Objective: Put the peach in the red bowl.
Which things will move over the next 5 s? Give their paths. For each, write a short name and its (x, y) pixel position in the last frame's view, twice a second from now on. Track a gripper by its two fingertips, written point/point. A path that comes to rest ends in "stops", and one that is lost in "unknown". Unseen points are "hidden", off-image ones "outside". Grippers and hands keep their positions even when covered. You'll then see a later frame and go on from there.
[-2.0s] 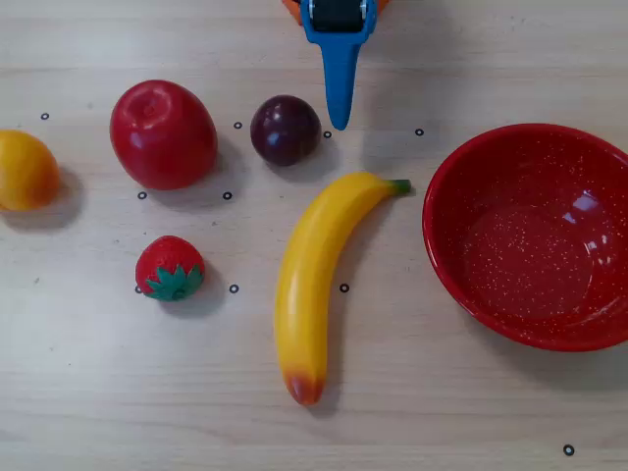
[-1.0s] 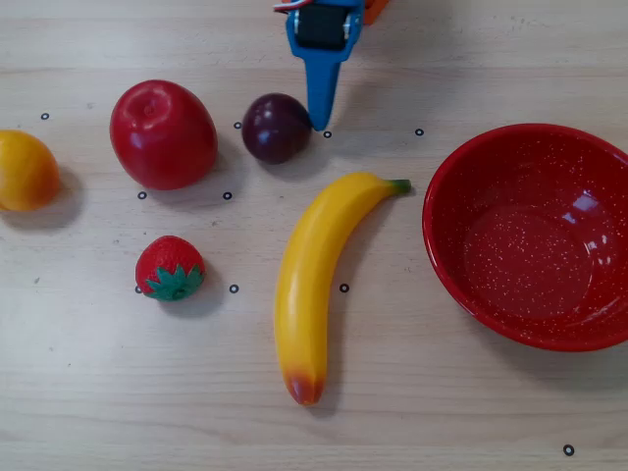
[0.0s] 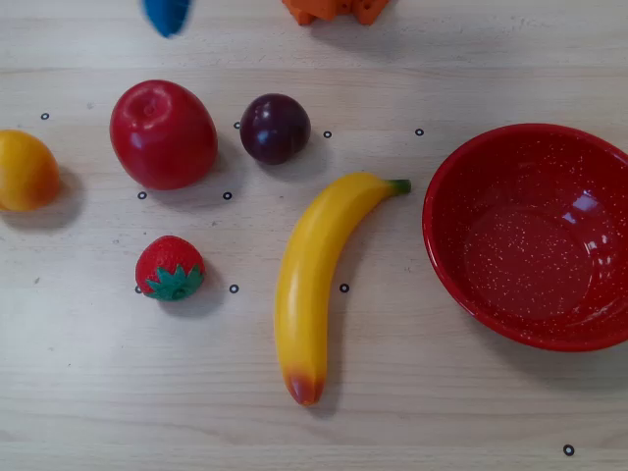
yellow-orange peach: (15, 170) (15, 170) (15, 170) (15, 170) (15, 170) (15, 170) (15, 171) (15, 173) (14, 174) (18, 171) (51, 148)
blue robot gripper: (173, 34)/(166, 35) (44, 63)/(32, 67) (33, 77)/(16, 95) (22, 91)/(0, 123) (34, 132)/(0, 198) (28, 148)/(0, 232) (27, 151)/(0, 238) (25, 151)/(1, 233) (23, 150)/(2, 228) (27, 146)/(9, 224) (60, 125)/(46, 201)

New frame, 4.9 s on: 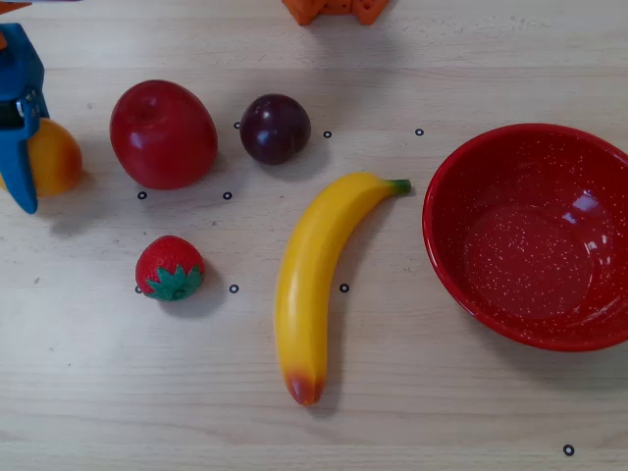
yellow-orange peach: (37, 157) (104, 112) (171, 67) (374, 40) (528, 110) (550, 178) (545, 206) (543, 218) stops
blue robot gripper: (45, 132)/(31, 210) (117, 97)/(103, 165) (189, 63)/(174, 121) (369, 37)/(403, 89) (497, 98)/(567, 167) (510, 157)/(594, 243) (499, 179)/(607, 273) (521, 138)/(610, 201) (481, 59)/(519, 77) (367, 41)/(370, 44) (330, 108)/(330, 111)

